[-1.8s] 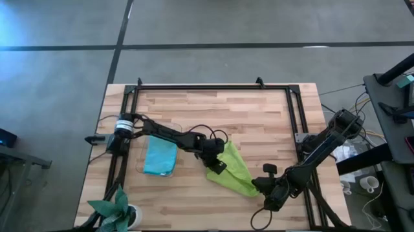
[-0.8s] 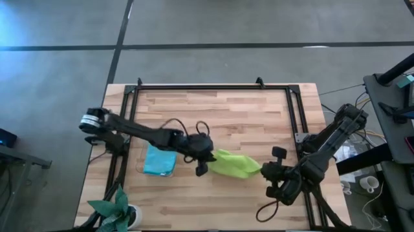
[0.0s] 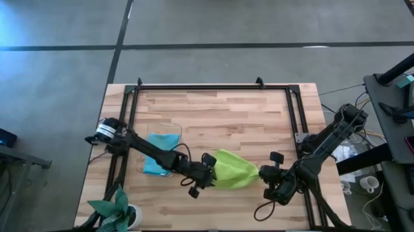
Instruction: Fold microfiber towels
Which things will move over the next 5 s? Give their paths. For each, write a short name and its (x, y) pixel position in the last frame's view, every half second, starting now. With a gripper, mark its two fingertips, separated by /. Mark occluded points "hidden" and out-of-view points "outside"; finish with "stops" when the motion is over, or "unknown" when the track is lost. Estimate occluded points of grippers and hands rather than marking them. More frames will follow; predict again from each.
green microfiber towel: (232, 170) (232, 170) (233, 164) (232, 162) (230, 160) (241, 122) (237, 134) (231, 171) (234, 152) (243, 109) (243, 133)
robot's left gripper: (217, 181)/(216, 185) (218, 183)/(217, 185) (218, 168)/(218, 168) (209, 149)/(209, 149) (208, 134)/(208, 134) (219, 104)/(219, 104) (219, 142)/(219, 142) (209, 192)/(209, 192) (219, 145)/(219, 145) (220, 102)/(220, 102) (221, 124)/(221, 124)
robot's right gripper: (260, 175)/(260, 175) (260, 175)/(260, 175) (264, 168)/(264, 168) (269, 161)/(269, 161) (268, 139)/(268, 139) (274, 103)/(274, 103) (265, 144)/(265, 144) (265, 196)/(265, 196) (259, 138)/(259, 138) (274, 92)/(274, 92) (267, 115)/(267, 115)

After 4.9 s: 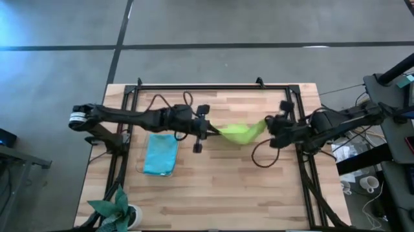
green microfiber towel: (243, 133) (240, 132) (237, 131) (237, 126) (236, 111) (231, 135) (231, 164) (234, 180) (233, 184) (232, 180) (232, 179)
robot's left gripper: (221, 131)/(221, 131) (219, 109)/(219, 109) (218, 107)/(218, 107) (217, 106)/(217, 106) (218, 88)/(218, 88) (214, 144)/(214, 144) (208, 181)/(208, 181) (211, 205)/(211, 205) (210, 195)/(210, 195) (205, 181)/(205, 181) (205, 174)/(205, 174)
robot's right gripper: (266, 121)/(266, 121) (266, 114)/(266, 114) (263, 127)/(263, 127) (263, 120)/(263, 120) (271, 85)/(271, 85) (259, 144)/(259, 144) (267, 180)/(267, 180) (278, 203)/(278, 203) (266, 188)/(266, 188) (260, 166)/(260, 166) (257, 163)/(257, 163)

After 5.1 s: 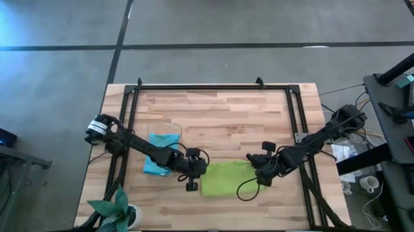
green microfiber towel: (232, 179) (231, 176) (230, 174) (228, 174) (226, 173) (224, 172) (224, 172) (224, 172) (224, 172) (235, 168) (246, 164)
robot's left gripper: (205, 173)/(205, 173) (202, 171)/(202, 171) (202, 165)/(202, 165) (200, 163)/(200, 163) (197, 162)/(197, 164) (205, 172)/(203, 181) (205, 183)/(203, 192) (207, 179)/(206, 188) (199, 180)/(198, 187) (200, 183)/(200, 189) (206, 181)/(205, 187)
robot's right gripper: (257, 163)/(257, 163) (257, 162)/(257, 162) (257, 157)/(257, 157) (254, 156)/(255, 153) (242, 168)/(244, 160) (242, 183)/(242, 174) (250, 192)/(249, 183) (259, 175)/(266, 171) (251, 174)/(258, 172) (247, 178)/(253, 177) (268, 163)/(268, 163)

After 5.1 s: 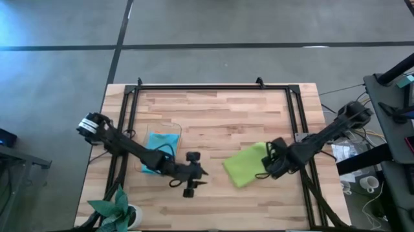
robot's left gripper: (208, 177)/(207, 184) (210, 167)/(210, 174) (210, 167)/(210, 174) (211, 168)/(211, 175) (211, 168)/(211, 175) (211, 168)/(211, 175) (210, 170)/(210, 177) (209, 170)/(209, 177) stops
robot's right gripper: (276, 156)/(276, 156) (266, 158)/(266, 158) (257, 168)/(257, 168) (257, 171)/(258, 170) (248, 178)/(252, 171) (247, 175)/(253, 171) (234, 172)/(239, 169) (238, 169)/(241, 165) (235, 177)/(239, 165) (234, 173)/(239, 162) (235, 170)/(239, 162)

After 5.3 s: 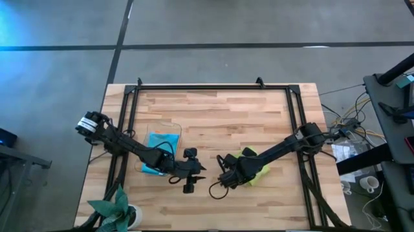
green microfiber towel: (250, 166) (248, 166) (245, 166) (242, 164) (241, 164) (242, 163) (242, 157) (247, 149) (246, 156) (244, 166) (243, 166)
robot's left gripper: (206, 170)/(206, 177) (206, 170)/(206, 177) (207, 173)/(206, 180) (216, 170)/(216, 177) (227, 167)/(227, 174) (227, 156)/(227, 162) (220, 179)/(219, 184) (228, 160)/(228, 166) (234, 154)/(234, 160) (225, 180)/(223, 186) (225, 157)/(223, 163)
robot's right gripper: (236, 167)/(238, 164) (235, 162)/(235, 162) (230, 165)/(232, 162) (235, 165)/(240, 159) (236, 165)/(240, 161) (242, 173)/(245, 168) (258, 160)/(259, 155) (249, 157)/(250, 151) (252, 170)/(253, 164) (253, 174)/(253, 169) (248, 178)/(248, 173)

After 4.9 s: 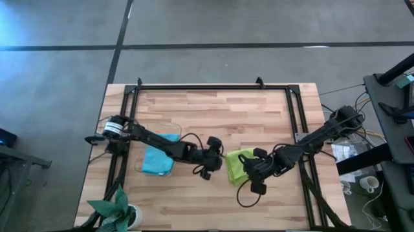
green microfiber towel: (243, 166) (243, 166) (243, 166) (244, 166) (244, 166) (244, 166) (244, 166) (243, 163) (239, 154) (235, 150) (234, 150)
robot's left gripper: (224, 156)/(222, 162) (229, 152)/(226, 159) (228, 151)/(224, 157) (231, 155)/(227, 160) (234, 154)/(230, 159) (233, 153)/(228, 159) (235, 151)/(230, 156) (231, 149)/(231, 150) (230, 137)/(230, 137) (225, 136)/(225, 136) (223, 136)/(223, 136)
robot's right gripper: (249, 177)/(250, 172) (245, 180)/(246, 175) (245, 181)/(245, 175) (246, 184)/(246, 178) (246, 184)/(246, 178) (246, 183)/(246, 177) (246, 182)/(246, 176) (247, 178)/(248, 172) (246, 172)/(247, 166) (228, 160)/(230, 154) (221, 157)/(223, 153)

